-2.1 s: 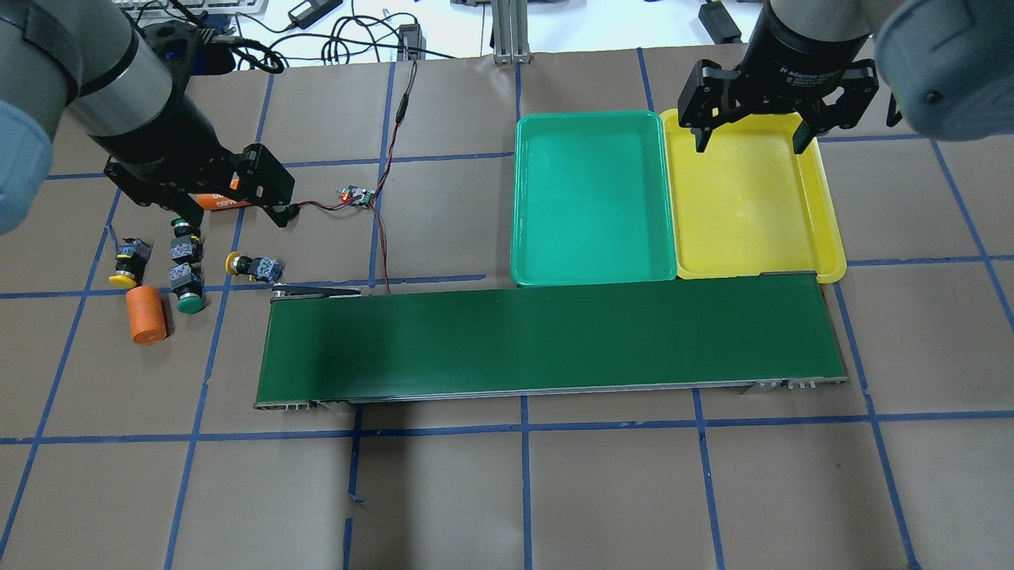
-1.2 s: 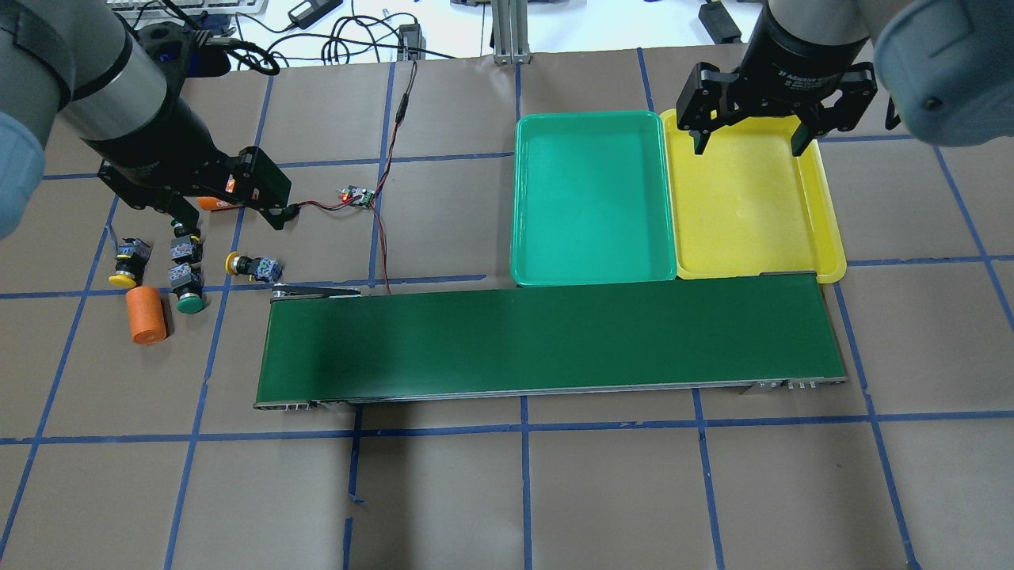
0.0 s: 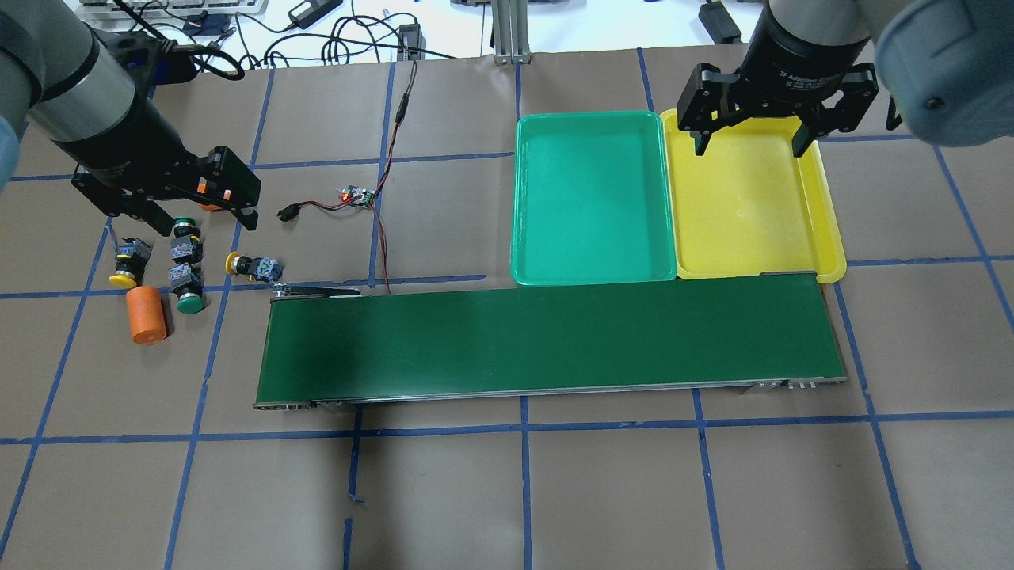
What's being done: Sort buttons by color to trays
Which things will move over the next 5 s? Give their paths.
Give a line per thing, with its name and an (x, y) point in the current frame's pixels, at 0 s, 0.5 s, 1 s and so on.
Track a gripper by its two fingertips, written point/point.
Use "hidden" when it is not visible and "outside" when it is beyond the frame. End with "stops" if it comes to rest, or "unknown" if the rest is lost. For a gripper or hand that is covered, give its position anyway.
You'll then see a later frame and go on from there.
robot's left gripper: (175, 229)/(253, 224) (175, 214)/(249, 207) (175, 189)/(240, 181) (176, 156)/(233, 153) (193, 169)/(243, 167) (192, 171)/(240, 170) (196, 174)/(243, 173) (200, 181)/(247, 179) (203, 189)/(250, 188) (199, 185)/(244, 184) (202, 171)/(254, 168)

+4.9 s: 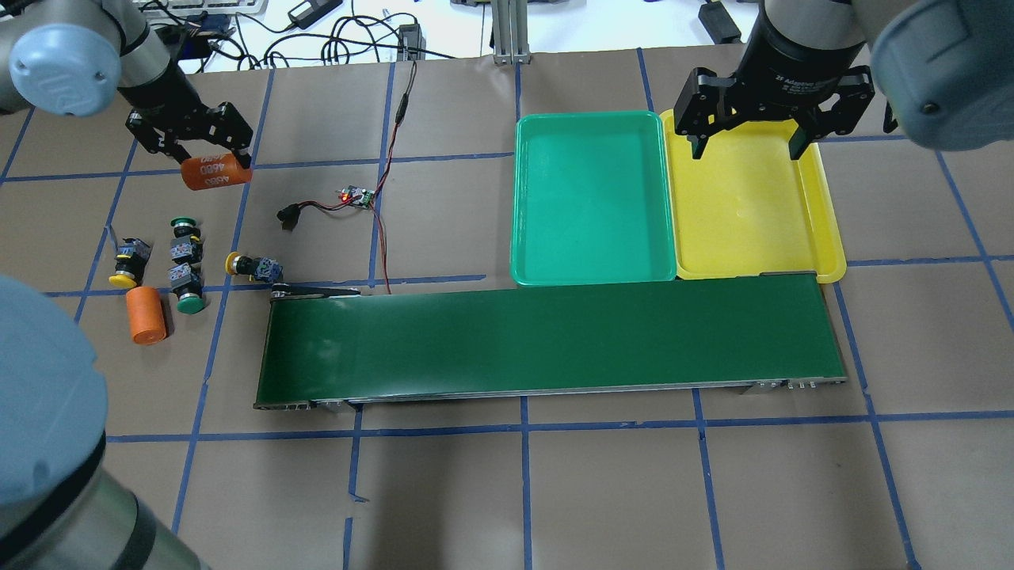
orange cylinder with white print: (215, 171) (256, 213) (275, 294) (290, 327) (300, 332) (311, 334) (325, 334) (337, 334) (347, 332) (359, 332) (371, 332)
plain orange cylinder: (146, 314) (146, 314) (146, 314) (146, 314) (146, 314) (146, 314) (146, 314) (146, 314) (145, 313) (140, 302) (135, 291)
robot's left gripper: (196, 170)/(247, 166) (244, 238)/(300, 235) (256, 310)/(312, 309) (266, 324)/(321, 323) (265, 325)/(325, 323) (199, 274)/(265, 271) (95, 260)/(161, 254) (92, 293)/(152, 283) (111, 311)/(167, 301) (126, 312)/(165, 305) (120, 288)/(152, 284)

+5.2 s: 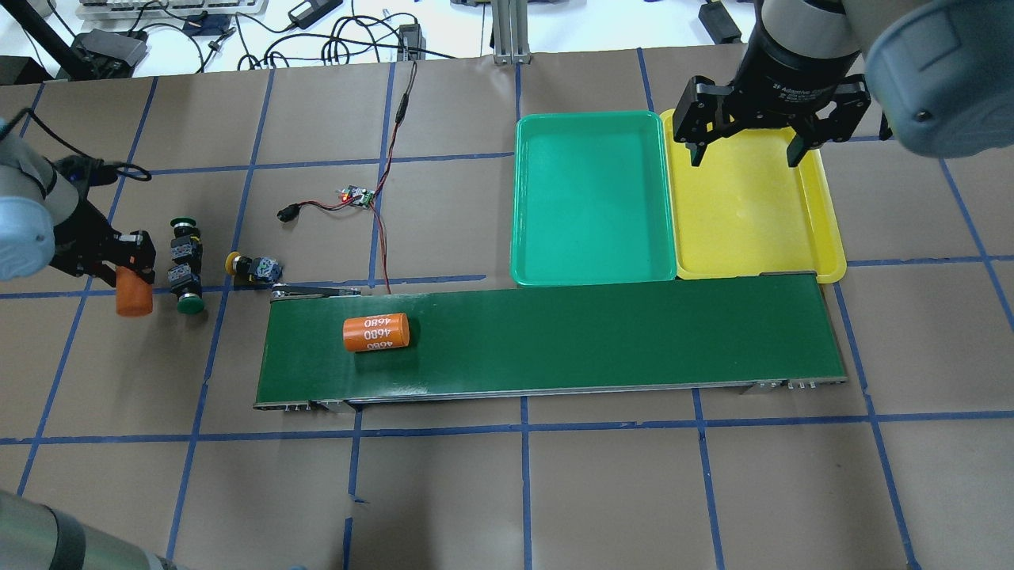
orange cylinder with white print: (375, 332) (389, 332) (402, 331) (416, 330) (428, 329) (441, 329) (452, 329) (463, 329) (476, 328) (489, 327) (500, 326)
plain orange cylinder: (133, 287) (193, 297) (254, 307) (297, 319) (321, 330) (330, 331) (341, 331) (353, 330) (366, 329) (377, 329) (387, 329)
yellow push button: hidden hidden hidden hidden hidden (128, 263) (128, 263) (128, 263) (128, 263) (125, 260) (126, 242)
robot's left gripper: (125, 265)/(158, 262) (184, 253)/(220, 247) (253, 307)/(286, 292) (284, 321)/(316, 305) (288, 326)/(334, 304) (224, 272)/(285, 244) (103, 234)/(165, 217) (74, 229)/(129, 222) (90, 240)/(140, 239) (114, 253)/(147, 252) (115, 232)/(133, 232)

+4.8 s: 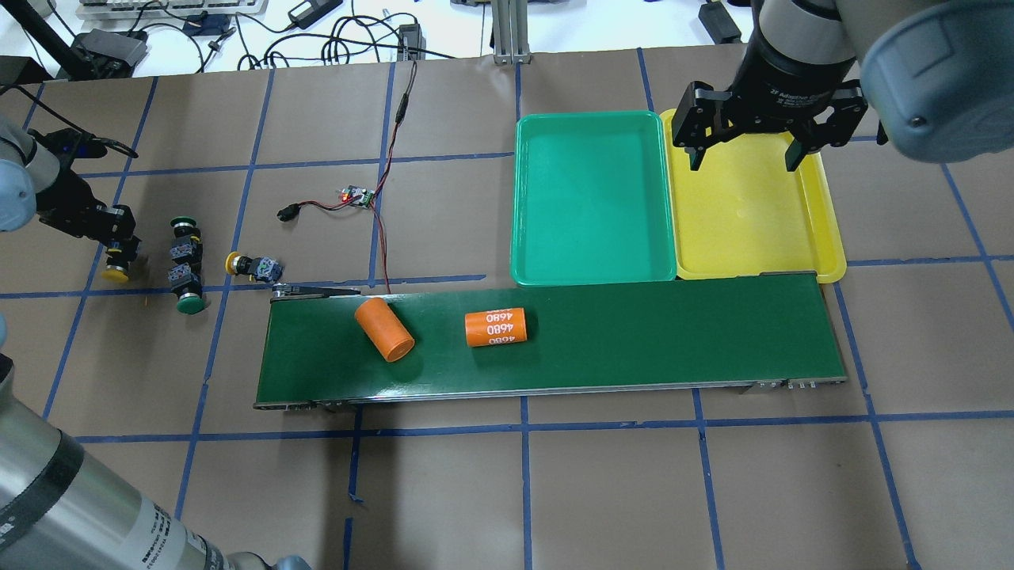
orange cylinder with white print: (496, 326) (506, 326) (519, 326) (529, 325) (542, 325) (554, 324) (566, 324) (578, 323) (590, 322) (600, 321) (614, 321)
plain orange cylinder: (383, 329) (394, 329) (406, 328) (416, 328) (429, 326) (441, 326) (453, 325) (464, 325) (477, 325) (488, 325) (500, 323)
yellow push button: (120, 256) (133, 220) (197, 256) (267, 314) (296, 338) (310, 339) (321, 338) (333, 337) (345, 336) (356, 336) (369, 336)
robot's left gripper: (118, 247)/(135, 247) (134, 205)/(153, 205) (200, 238)/(222, 238) (266, 296)/(287, 298) (287, 322)/(309, 322) (227, 267)/(287, 267) (148, 207)/(206, 205) (166, 235)/(219, 232) (209, 240)/(256, 239) (225, 247)/(270, 249) (228, 257)/(271, 259)

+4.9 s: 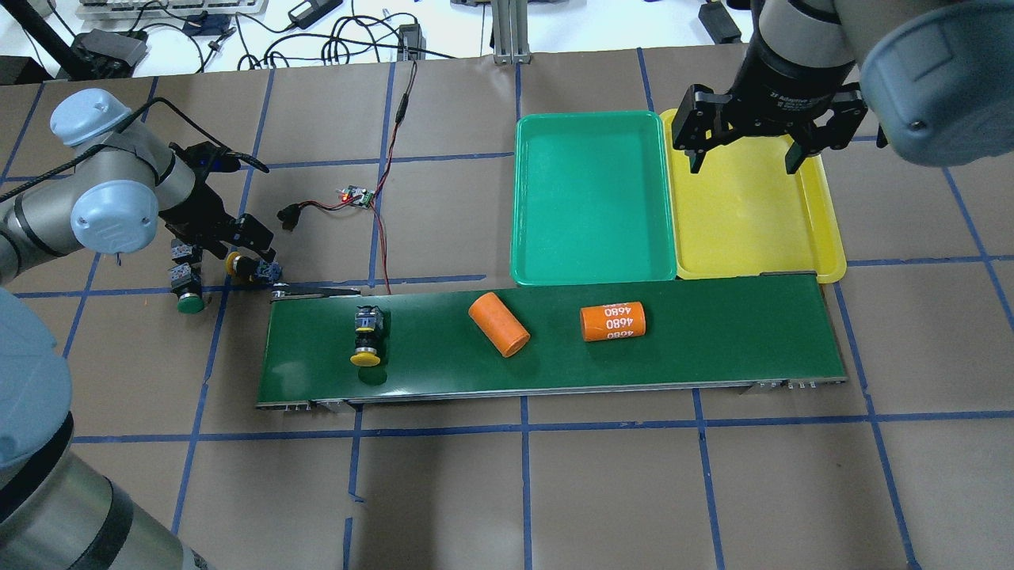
orange cylinder with white print: (613, 321) (622, 320) (636, 320) (649, 320) (661, 318) (674, 318) (684, 317) (698, 317) (711, 316) (725, 315) (734, 314)
plain orange cylinder: (499, 323) (508, 323) (522, 323) (535, 321) (547, 321) (558, 320) (570, 320) (584, 319) (597, 318) (609, 318) (618, 318)
yellow push button: (368, 336) (377, 335) (391, 334) (404, 334) (415, 332) (427, 332) (437, 332) (451, 331) (464, 330) (476, 330) (485, 329)
yellow push button: (253, 266) (253, 266) (253, 268) (253, 269) (258, 271) (258, 271) (235, 255) (266, 281) (291, 305) (312, 327) (325, 334)
robot's left gripper: (228, 256)/(271, 258) (231, 263)/(274, 265) (235, 269)/(278, 270) (234, 261)/(277, 263) (242, 266)/(284, 267) (244, 271)/(282, 272) (216, 250)/(256, 253) (236, 255)/(282, 255) (274, 323)/(320, 325) (294, 332)/(340, 331) (284, 311)/(337, 307)

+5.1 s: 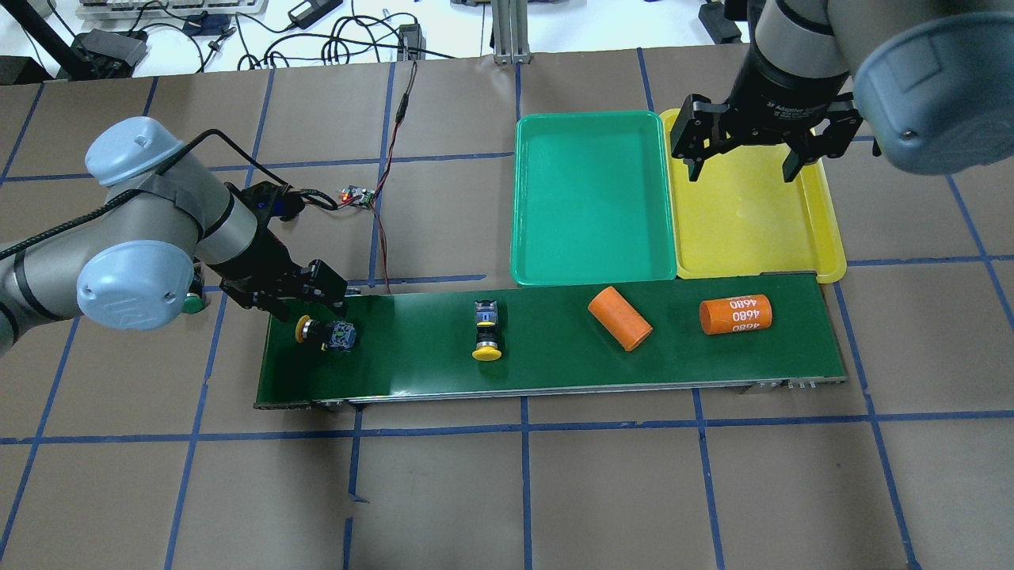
orange cylinder with white print: (735, 314) (751, 314) (764, 312) (777, 311) (791, 310) (802, 309) (814, 309) (826, 307) (847, 313) (880, 307) (891, 302)
plain orange cylinder: (619, 318) (635, 317) (647, 317) (661, 317) (674, 315) (685, 315) (697, 314) (708, 314) (717, 314) (730, 312) (743, 312)
yellow push button: (486, 329) (502, 329) (514, 328) (527, 328) (540, 328) (552, 326) (564, 326) (574, 325) (581, 325) (595, 325) (607, 324)
yellow push button: (326, 334) (341, 333) (353, 332) (365, 332) (377, 331) (389, 331) (400, 331) (411, 330) (418, 329) (432, 329) (444, 328)
green push button: hidden (185, 241) (185, 241) (185, 241) (187, 239) (192, 208) (239, 251) (277, 313) (288, 338) (306, 342) (319, 342)
robot's left gripper: (273, 301)/(328, 298) (166, 220)/(227, 218) (135, 224)/(191, 217) (150, 242)/(199, 233) (176, 239)/(200, 232) (176, 205)/(198, 199) (236, 232)/(259, 228) (274, 308)/(298, 307) (285, 336)/(310, 336) (251, 295)/(306, 297) (179, 243)/(236, 239)

